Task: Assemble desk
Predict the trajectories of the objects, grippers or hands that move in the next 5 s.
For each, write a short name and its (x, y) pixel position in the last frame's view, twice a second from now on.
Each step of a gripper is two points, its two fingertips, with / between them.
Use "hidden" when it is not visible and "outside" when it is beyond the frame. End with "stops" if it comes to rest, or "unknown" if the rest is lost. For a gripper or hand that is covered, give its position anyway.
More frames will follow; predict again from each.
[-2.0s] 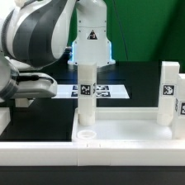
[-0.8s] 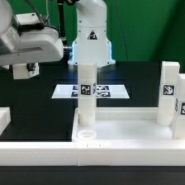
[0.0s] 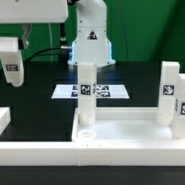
white desk leg: (11, 60) (50, 58) (65, 59) (72, 65) (80, 85) (83, 87) (83, 83) (84, 81) (85, 89) (86, 97) (86, 86)
gripper: (1, 49)/(18, 48) (26, 37)/(46, 36) (55, 34)/(76, 34) (57, 40)/(77, 38) (71, 56)/(90, 55) (74, 66)/(92, 66) (70, 58)/(88, 58) (75, 50)/(94, 51) (78, 61)/(96, 62) (80, 70)/(97, 72) (80, 70)/(97, 72)

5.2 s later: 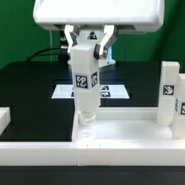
white desk leg: (86, 82) (86, 88) (87, 100) (86, 102) (85, 103) (86, 105) stops
gripper: (78, 60)/(96, 61) (79, 62)/(96, 63) (81, 76)/(98, 78) (79, 78)/(96, 80) (73, 77)/(96, 79) (64, 76)/(103, 80) (64, 75)/(104, 81) (77, 63)/(118, 66) (67, 51)/(111, 52) (60, 44)/(102, 47) (60, 61)/(101, 67)

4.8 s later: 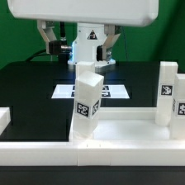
white desk leg: (87, 105) (87, 105) (87, 105) (84, 104) (82, 103) (83, 102) (86, 101) (87, 101) stops
gripper: (57, 53)/(99, 57) (64, 74)/(104, 82) (68, 83)/(107, 91) (76, 84)/(93, 89) (72, 79)/(81, 84) (79, 76)/(78, 80) (87, 76)/(80, 78) (89, 76)/(78, 81) (87, 75)/(90, 83) (67, 61)/(97, 67) (64, 57)/(100, 60)

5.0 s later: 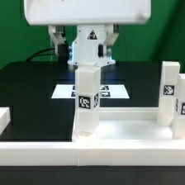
white desk leg: (88, 101) (88, 101) (88, 101) (85, 101) (85, 101) (86, 101) (89, 101) (90, 101) (91, 101) (87, 101) (74, 101)
gripper: (64, 57)/(100, 60) (73, 57)/(109, 57) (67, 78)/(102, 83) (76, 79)/(91, 82) (77, 80)/(84, 83) (90, 82)/(82, 83) (96, 82)/(82, 84) (85, 80)/(87, 81) (78, 79)/(96, 81) (79, 72)/(116, 73) (57, 87)/(90, 90)

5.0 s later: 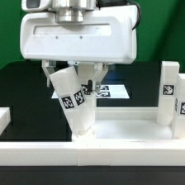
white desk leg: (74, 101) (74, 101) (74, 101) (75, 101) (76, 101) (77, 101) (81, 101) (88, 102) (88, 103) (87, 103) (86, 103)
gripper: (57, 87)/(90, 90) (54, 84)/(88, 87) (57, 73)/(91, 71) (56, 76)/(91, 72) (61, 85)/(94, 85) (70, 85)/(82, 86) (79, 85)/(81, 88) (99, 87)/(91, 90) (95, 84)/(91, 90) (87, 84)/(103, 89) (73, 87)/(99, 90)

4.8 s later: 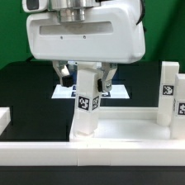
white desk leg: (87, 103) (85, 102) (84, 103) (85, 104) (85, 104) (86, 104) (85, 104) (84, 105) (85, 104) (87, 105) (88, 105)
gripper: (70, 86)/(102, 89) (80, 87)/(91, 90) (84, 88)/(83, 91) (85, 88)/(82, 92) (79, 83)/(95, 86) (75, 85)/(111, 87) (83, 86)/(96, 88) (92, 87)/(90, 91) (91, 82)/(99, 85) (77, 81)/(105, 82) (74, 82)/(115, 81)

